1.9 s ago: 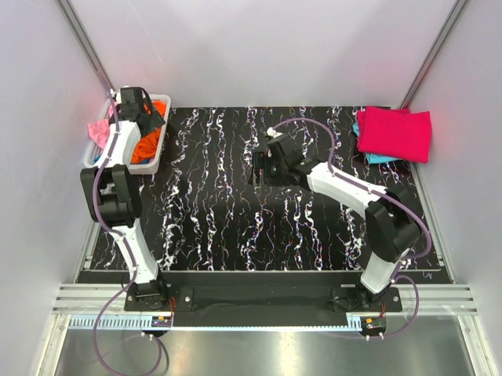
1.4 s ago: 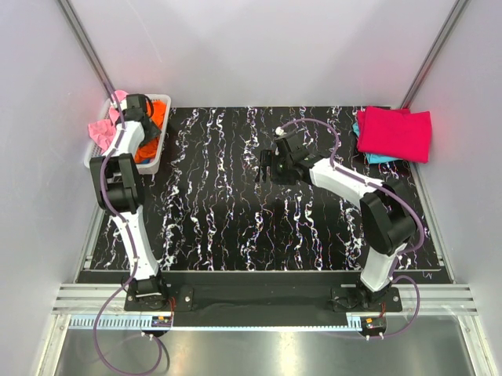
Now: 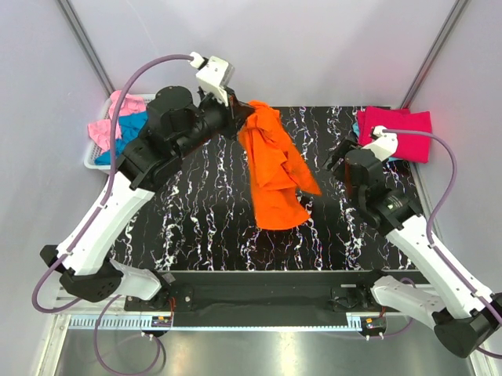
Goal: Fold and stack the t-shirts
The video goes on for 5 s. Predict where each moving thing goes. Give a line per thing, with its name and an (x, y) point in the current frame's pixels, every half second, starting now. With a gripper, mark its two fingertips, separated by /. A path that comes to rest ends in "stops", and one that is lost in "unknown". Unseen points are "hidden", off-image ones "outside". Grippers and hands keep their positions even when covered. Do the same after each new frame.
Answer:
orange t-shirt: (275, 167) (278, 184) (274, 202) (272, 208) (272, 208) (273, 207) stops
robot's left gripper: (252, 106)/(252, 107) (184, 148)/(216, 144) (220, 196)/(241, 195) (242, 201)/(254, 200) (243, 201)/(255, 200) (242, 200)/(253, 200) (241, 200)/(252, 199) (246, 194)/(258, 195) (273, 188)/(286, 190) (287, 194)/(303, 199) (290, 186)/(306, 192)
robot's right gripper: (331, 153)/(352, 163) (325, 162)/(347, 171) (307, 190)/(328, 195) (298, 202)/(314, 206) (303, 212)/(309, 213) (310, 193)/(310, 193) (321, 163)/(321, 163) (322, 161)/(339, 166) (331, 176)/(347, 182) (347, 174)/(362, 182) (345, 176)/(360, 185)

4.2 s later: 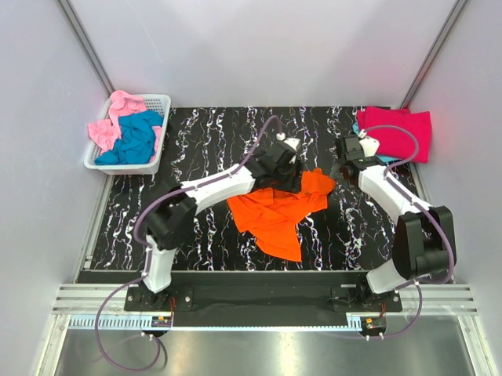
orange t-shirt: (276, 205) (276, 205) (276, 205) (276, 205) (276, 205) (276, 205) (276, 205) (276, 205) (276, 205) (271, 206) (264, 209)
robot's left gripper: (286, 186)/(301, 189) (284, 194)/(300, 200) (291, 184)/(305, 189) (299, 173)/(300, 173) (289, 169)/(303, 172) (293, 174)/(306, 178) (304, 184)/(319, 189) (299, 187)/(314, 193) (306, 182)/(307, 182) (279, 165)/(279, 166) (233, 165)/(233, 165)
robot's right gripper: (339, 178)/(354, 185) (345, 174)/(360, 183) (345, 176)/(360, 185) (341, 182)/(356, 190) (339, 183)/(354, 191) (338, 184)/(353, 193) (337, 185)/(352, 194) (337, 185)/(352, 194) (338, 185)/(353, 194) (337, 185)/(352, 194) (321, 192)/(334, 199)

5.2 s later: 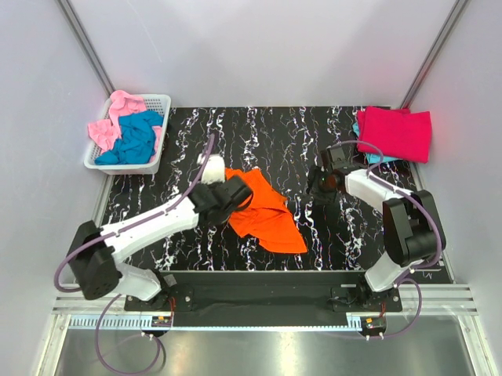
orange t-shirt: (260, 210) (260, 211) (259, 210) (257, 210) (257, 210) (257, 210) (257, 210) (259, 208) (263, 201) (286, 176) (311, 151)
robot's left gripper: (203, 199)/(215, 197) (204, 195)/(229, 191) (199, 197)/(223, 192) (197, 200)/(221, 195) (195, 201)/(218, 196) (193, 202)/(217, 198) (204, 197)/(229, 194) (233, 177)/(248, 179) (231, 171)/(247, 173) (251, 195)/(266, 201) (252, 204)/(267, 209)
robot's right gripper: (302, 197)/(316, 202) (281, 178)/(302, 184) (264, 155)/(269, 156) (246, 171)/(253, 172) (251, 173)/(260, 174) (259, 173)/(259, 173) (265, 167)/(265, 167) (263, 166)/(263, 166) (277, 136)/(277, 136) (301, 86)/(301, 86) (326, 69)/(326, 69)

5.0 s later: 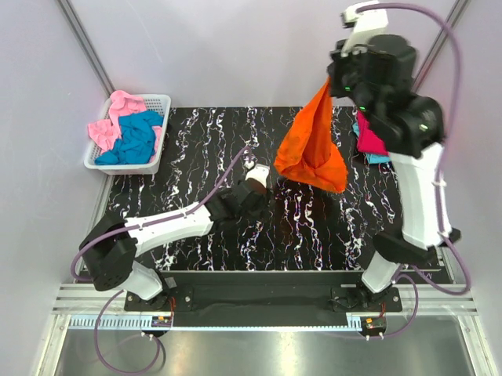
orange t-shirt: (313, 149) (329, 170) (310, 167) (287, 172) (282, 185) (271, 197) (264, 202) stops
robot's left gripper: (252, 204)/(268, 210) (291, 217)/(304, 226) (290, 212)/(305, 220) (316, 218)/(331, 233) (294, 210)/(309, 219) (272, 210)/(273, 210) (251, 212)/(252, 212) (223, 210)/(228, 209) (237, 227)/(264, 229) (272, 226)/(278, 227) (270, 230)/(271, 230)
robot's right gripper: (330, 66)/(330, 66) (342, 52)/(342, 52) (310, 69)/(310, 69) (272, 109)/(272, 109) (255, 130)/(255, 130) (237, 168)/(237, 161) (238, 134)/(259, 125) (285, 160)/(308, 160) (300, 190)/(322, 194) (301, 200)/(322, 205) (301, 200)/(322, 205)

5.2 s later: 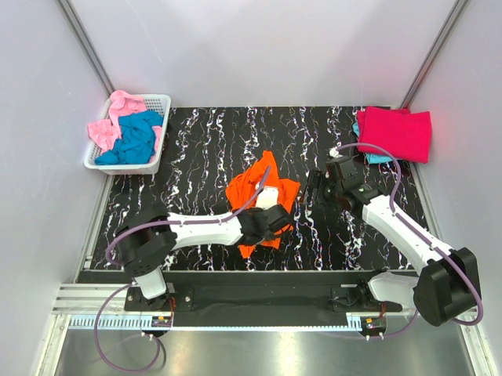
orange t-shirt: (264, 202) (254, 207) (244, 211) (239, 214) (246, 199) (254, 184) stops
robot's left gripper: (265, 228)/(266, 229) (226, 190)/(226, 190) (183, 212)/(209, 200) (176, 222)/(197, 208) (178, 223)/(200, 210) (196, 221)/(206, 215) (213, 189)/(224, 182) (215, 185)/(225, 179) (214, 187)/(223, 182) (215, 190)/(219, 188) (211, 188)/(217, 185)
robot's right gripper: (301, 200)/(321, 205) (291, 204)/(308, 207) (280, 210)/(295, 213) (244, 226)/(254, 224) (241, 211)/(250, 210) (268, 183)/(276, 184) (267, 184)/(274, 184) stops

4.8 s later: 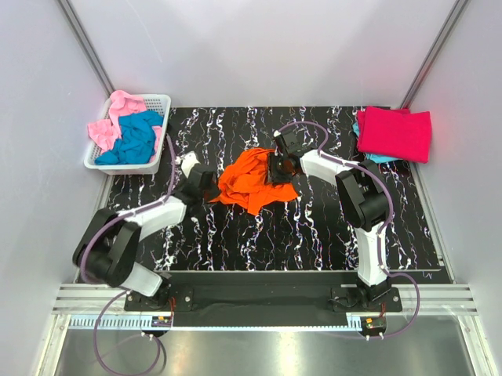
orange t-shirt: (255, 181) (253, 181) (253, 181) (253, 181) (253, 180) (253, 180) (253, 180) (251, 180) (247, 167) (247, 149) (247, 149)
robot's left gripper: (213, 188)/(216, 186) (208, 197)/(215, 194) (203, 198)/(213, 194) (207, 194)/(216, 190) (209, 187)/(218, 183) (216, 187)/(223, 184) (219, 185)/(223, 183) (213, 181)/(213, 181) (191, 188)/(191, 188) (195, 194)/(203, 190) (224, 198)/(231, 195)
robot's right gripper: (266, 184)/(273, 185) (264, 185)/(271, 185) (264, 185)/(271, 185) (264, 185)/(270, 185) (263, 185)/(270, 186) (263, 185)/(269, 186) (263, 185)/(269, 186) (263, 185)/(269, 186) (258, 161)/(264, 162) (284, 149)/(292, 151) (281, 170)/(289, 172)

